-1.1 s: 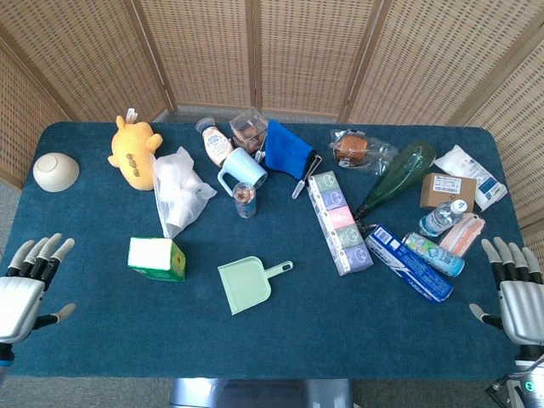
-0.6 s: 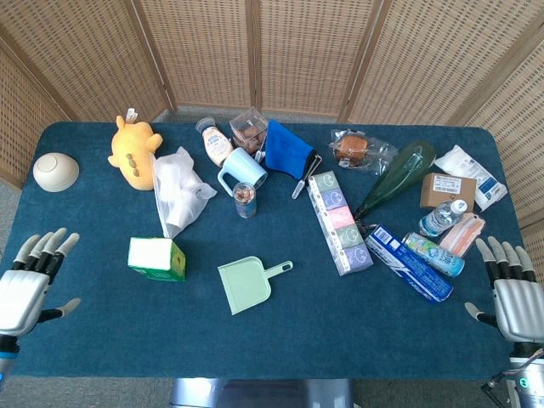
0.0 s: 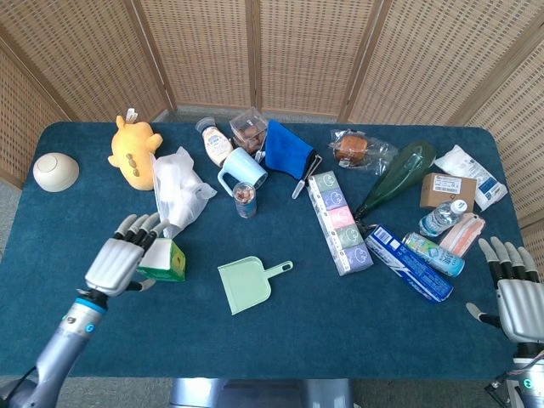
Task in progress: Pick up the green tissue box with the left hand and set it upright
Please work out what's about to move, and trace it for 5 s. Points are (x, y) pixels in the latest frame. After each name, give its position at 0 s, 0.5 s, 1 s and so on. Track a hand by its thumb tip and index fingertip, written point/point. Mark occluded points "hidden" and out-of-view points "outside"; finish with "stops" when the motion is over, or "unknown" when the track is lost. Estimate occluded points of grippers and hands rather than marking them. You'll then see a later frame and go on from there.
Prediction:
green tissue box: (156, 259) (157, 260) (165, 263) (170, 266) (160, 267) (134, 275) (134, 275) (135, 275) (144, 270) (162, 264) (166, 265)
left robot hand: (154, 280)/(167, 222) (165, 279)/(176, 238) (168, 279)/(171, 251) (167, 282)/(167, 256) (155, 283)/(153, 258) (136, 291)/(139, 247) (143, 293)/(149, 247) (156, 290)/(162, 252) (158, 286)/(161, 253) (163, 280)/(165, 246) (159, 281)/(159, 247)

